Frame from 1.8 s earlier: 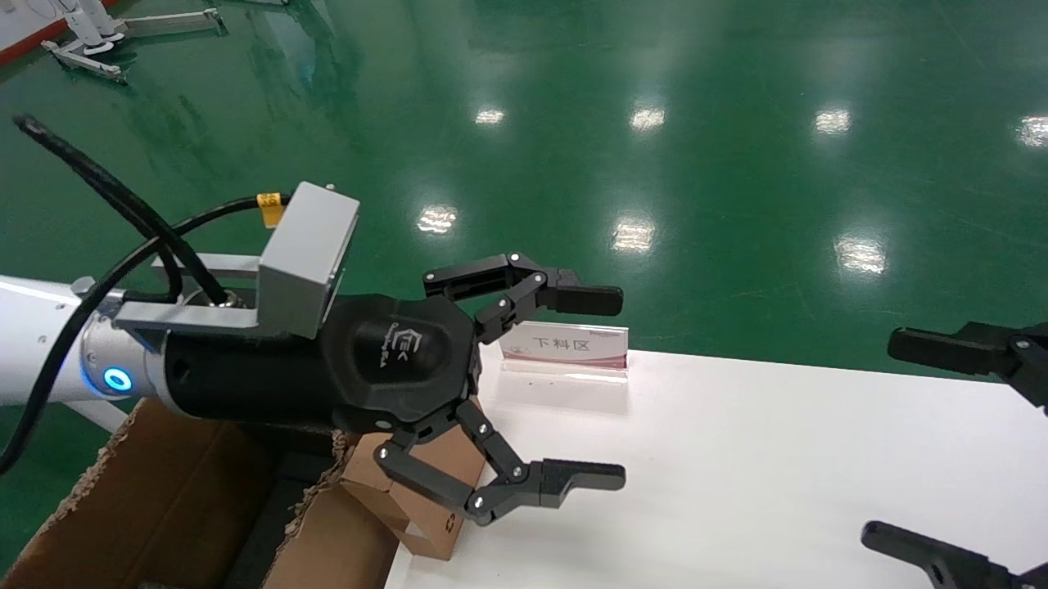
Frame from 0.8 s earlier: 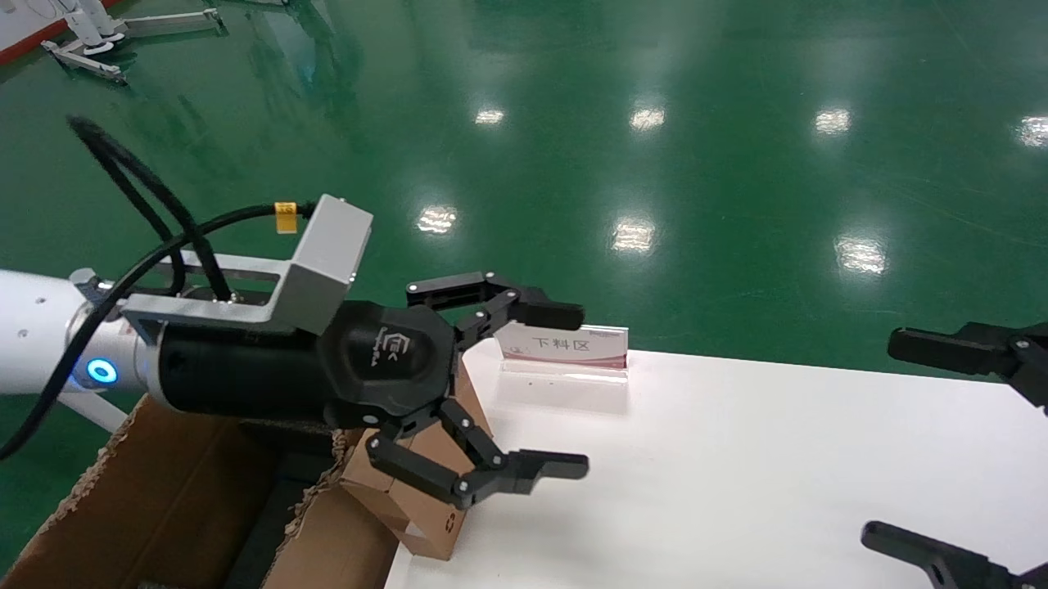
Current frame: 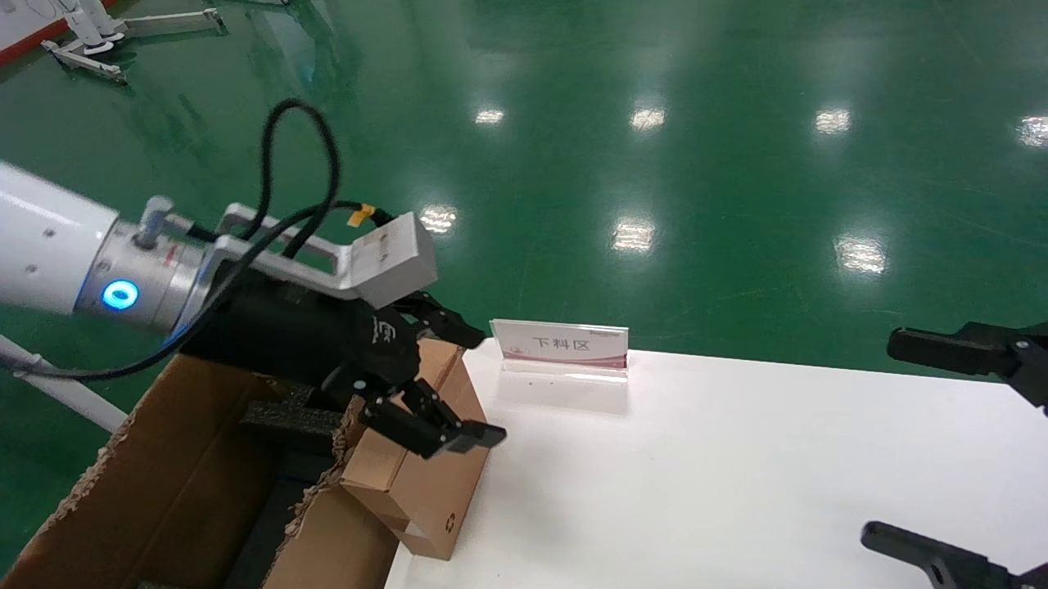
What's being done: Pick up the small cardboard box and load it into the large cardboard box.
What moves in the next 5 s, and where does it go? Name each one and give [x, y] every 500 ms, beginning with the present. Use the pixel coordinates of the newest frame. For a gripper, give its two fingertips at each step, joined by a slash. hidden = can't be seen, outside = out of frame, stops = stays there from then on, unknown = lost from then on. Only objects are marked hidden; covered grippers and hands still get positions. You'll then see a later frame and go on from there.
small cardboard box: [419, 447] [419, 447] [419, 447] [419, 447] [419, 447] [419, 447] [419, 447] [416, 448] [418, 452] [422, 326] [370, 192]
robot's left gripper: [487, 433]/[477, 356] [449, 413]/[424, 348] [414, 428]/[378, 370] [413, 447]/[370, 394] [416, 455]/[373, 406] [430, 446]/[388, 399] [434, 441]/[394, 397] [432, 437]/[401, 404] [427, 418]/[412, 403] [427, 295]/[418, 286] [338, 148]/[329, 138]
robot's right gripper: [873, 536]/[891, 340] [873, 536]/[891, 340] [873, 536]/[891, 340] [873, 536]/[891, 340] [873, 536]/[891, 340] [873, 536]/[891, 340] [873, 536]/[892, 340] [872, 534]/[891, 340] [856, 507]/[873, 353] [840, 462]/[850, 381] [836, 428]/[839, 409]

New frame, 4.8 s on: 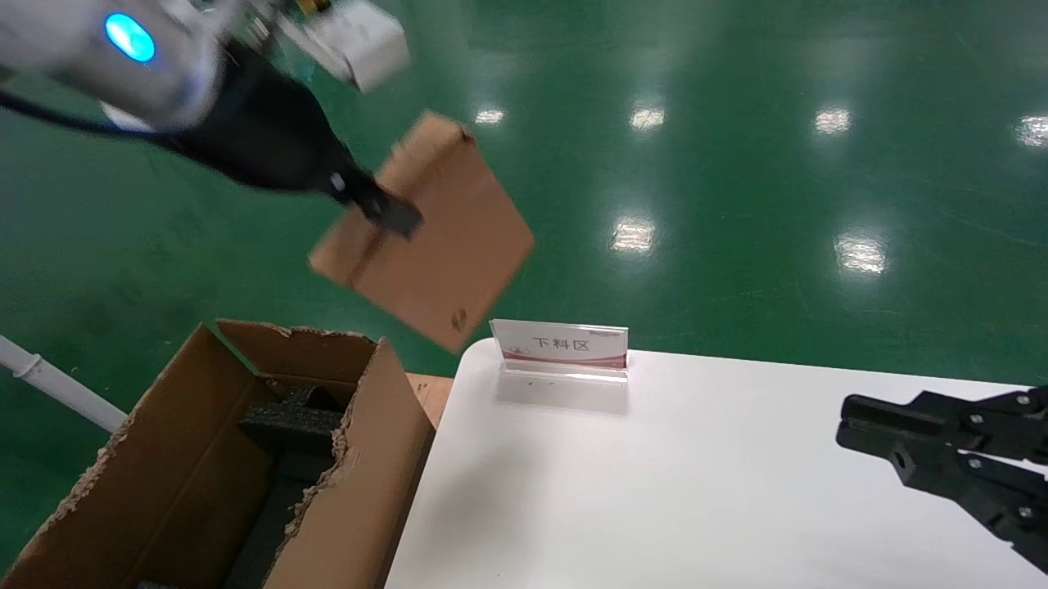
small cardboard box: [424, 231] [290, 134] [236, 252] [141, 350] [64, 429] [127, 402] [139, 425] [142, 430] [128, 439] [121, 445] [119, 450]
robot's left gripper: [389, 195]/[380, 186] [265, 139]/[256, 129] [214, 245]/[205, 237] [109, 357]/[100, 347] [65, 375]/[53, 367] [132, 376]/[121, 370] [143, 396]/[132, 391] [147, 403]/[136, 398] [136, 412]/[126, 407] [129, 422]/[119, 417] [125, 421]/[116, 416]
robot's right gripper: [836, 437]/[841, 401] [837, 422]/[838, 414] [837, 423]/[838, 413] [837, 448]/[845, 391] [849, 492]/[864, 361] [868, 528]/[886, 343] [873, 535]/[891, 340] stops

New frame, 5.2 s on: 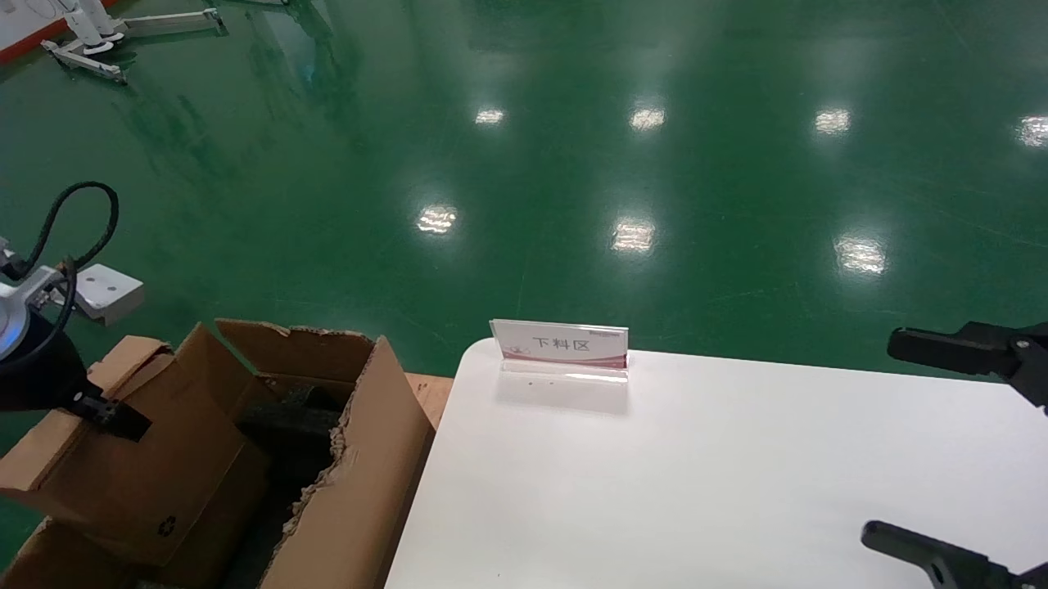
small cardboard box: [118, 452] [124, 460] [137, 477] [145, 492] [160, 504] [188, 520] [216, 535] [233, 545] stops
robot's left gripper: [123, 422]/[114, 417] [129, 433]/[122, 429] [133, 452]/[127, 448] [138, 469]/[133, 466] [140, 473]/[131, 468] [148, 476]/[123, 463] [185, 449]/[140, 422] [279, 358]/[236, 316] [326, 325]/[291, 274] [353, 336]/[323, 284] [397, 357]/[372, 301]

